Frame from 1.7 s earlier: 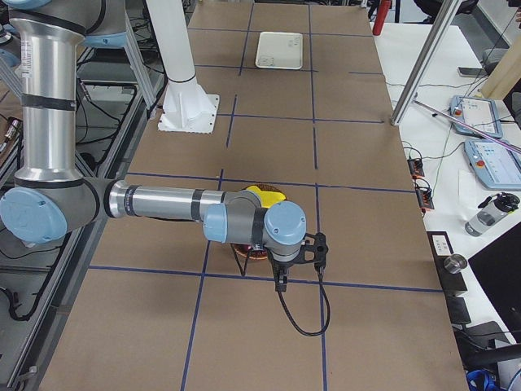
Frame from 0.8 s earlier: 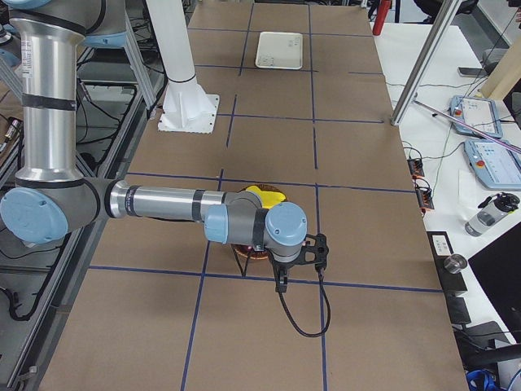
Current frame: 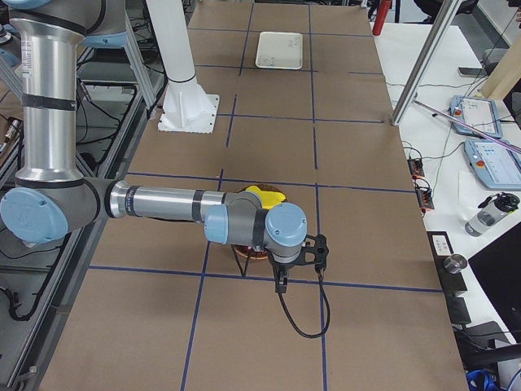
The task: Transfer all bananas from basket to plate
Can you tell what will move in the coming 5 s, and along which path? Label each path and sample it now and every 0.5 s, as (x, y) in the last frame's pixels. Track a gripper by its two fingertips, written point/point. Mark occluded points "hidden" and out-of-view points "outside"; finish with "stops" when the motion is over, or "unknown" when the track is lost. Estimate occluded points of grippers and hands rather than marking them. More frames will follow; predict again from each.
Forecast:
robot's right gripper: (282, 253)/(281, 283) (282, 253)/(281, 283) (286, 248)/(286, 278) (297, 234)/(301, 263) (295, 227)/(299, 255) (287, 220)/(290, 248) (267, 212)/(266, 237) (258, 210)/(256, 234) (250, 213)/(250, 236) (245, 218)/(245, 240) (245, 222)/(245, 236)

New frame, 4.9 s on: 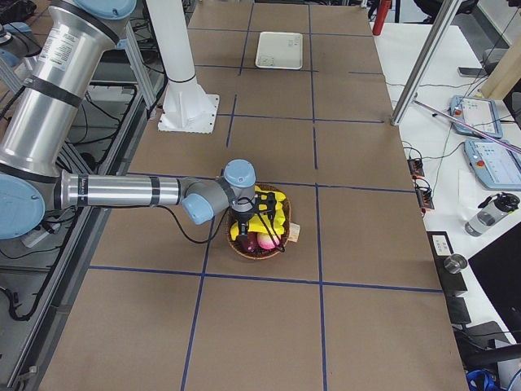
yellow banana: (257, 227) (260, 219) (262, 210) (266, 186) (273, 146) (280, 105) (281, 78) (275, 70) (273, 65) (271, 59) (271, 59)
robot's left gripper: outside outside outside outside outside (297, 4)/(297, 7) (302, 30)/(305, 29) (295, 48)/(303, 45) (282, 58)/(290, 53) (273, 64)/(279, 59) (269, 67)/(274, 63)
robot's right gripper: (245, 221)/(245, 238) (247, 223)/(247, 233) (248, 212)/(248, 222) (260, 176)/(260, 187) (282, 125)/(284, 135) (279, 89)/(279, 98) (270, 74)/(269, 83) (263, 67)/(263, 76) (259, 58)/(259, 68) stops

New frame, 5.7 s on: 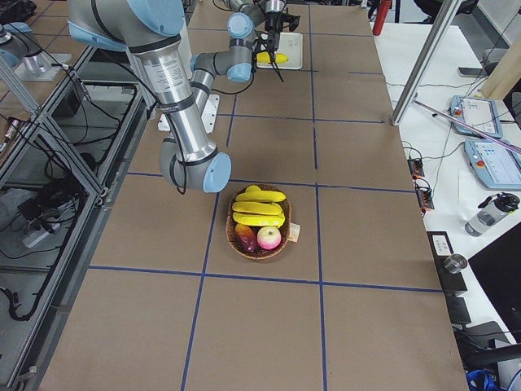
yellow banana: (270, 58) (277, 57) (285, 48) (289, 37) (286, 31) (285, 30) (284, 30) (285, 37) stops
robot's left gripper: (269, 66)/(271, 64) (276, 66)/(278, 65) (291, 57)/(293, 58) (289, 38)/(290, 40) (287, 34)/(288, 37) (286, 34)/(287, 37) (285, 34)/(286, 38) (284, 37)/(285, 41) (284, 33)/(285, 41) (284, 29)/(285, 36) (284, 28)/(285, 35)
robot's right gripper: (256, 48)/(256, 67) (256, 42)/(256, 64) (265, 51)/(264, 72) (272, 60)/(269, 80) (274, 63)/(271, 83) (274, 69)/(271, 89) (274, 69)/(271, 90) (275, 71)/(271, 92) (276, 78)/(273, 99) (275, 122)/(275, 142) (269, 157)/(270, 178)

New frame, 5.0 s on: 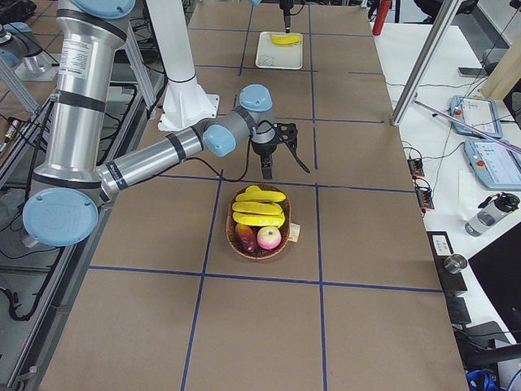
yellow banana: (257, 209) (257, 209) (257, 209) (257, 209) (257, 209) (257, 208) (257, 206) (258, 204) (271, 181) (284, 157) (294, 131)
robot's right gripper: (268, 158)/(269, 179) (259, 180)/(258, 201) (252, 192)/(250, 209) (247, 197)/(246, 213) (247, 200)/(246, 214) (248, 201)/(247, 210) (249, 200)/(249, 209) (246, 199)/(246, 208) (243, 200)/(243, 209) (257, 180)/(258, 191) (284, 124)/(286, 134)

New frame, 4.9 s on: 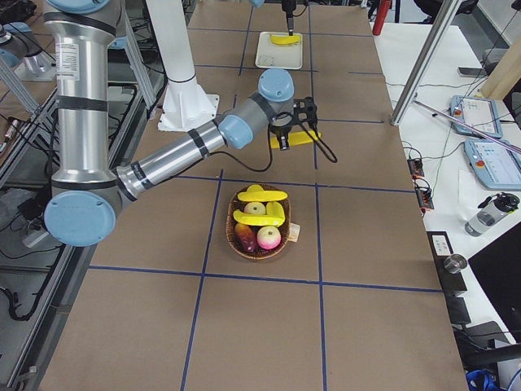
yellow banana: (295, 139) (292, 105) (279, 89) (268, 78) (266, 74) (264, 71) (266, 69) (268, 67) (271, 62) (275, 54) (279, 45)
robot's left gripper: (287, 31)/(288, 38) (288, 47)/(292, 50) (289, 58)/(295, 55) (279, 67)/(284, 63) (270, 72)/(274, 67) (266, 74)/(269, 70) (266, 75)/(268, 74) (267, 74)/(268, 73) (284, 63)/(286, 63) (289, 48)/(290, 49) (280, 44)/(282, 46)
robot's right gripper: (281, 138)/(283, 148) (281, 99)/(281, 108) (266, 84)/(266, 92) (258, 75)/(258, 82) (255, 71)/(256, 79) (254, 68)/(255, 76) (254, 67)/(255, 75) (253, 58)/(254, 76) (255, 54)/(257, 73) (264, 61)/(264, 80) (266, 70)/(266, 89)

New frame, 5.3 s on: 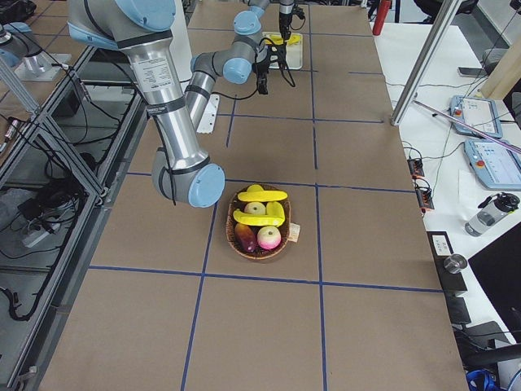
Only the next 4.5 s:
robot's left gripper: (280, 44)/(282, 47) (281, 41)/(283, 47) (282, 38)/(285, 44) (286, 39)/(290, 44) (288, 42)/(293, 46) stops
robot's right gripper: (266, 74)/(266, 93) (268, 82)/(267, 101) (263, 105)/(262, 124) (259, 130)/(258, 149) (255, 152)/(255, 172) (255, 176)/(256, 197) (255, 183)/(255, 204) (254, 185)/(254, 206) (252, 185)/(252, 204) (251, 190)/(251, 198)

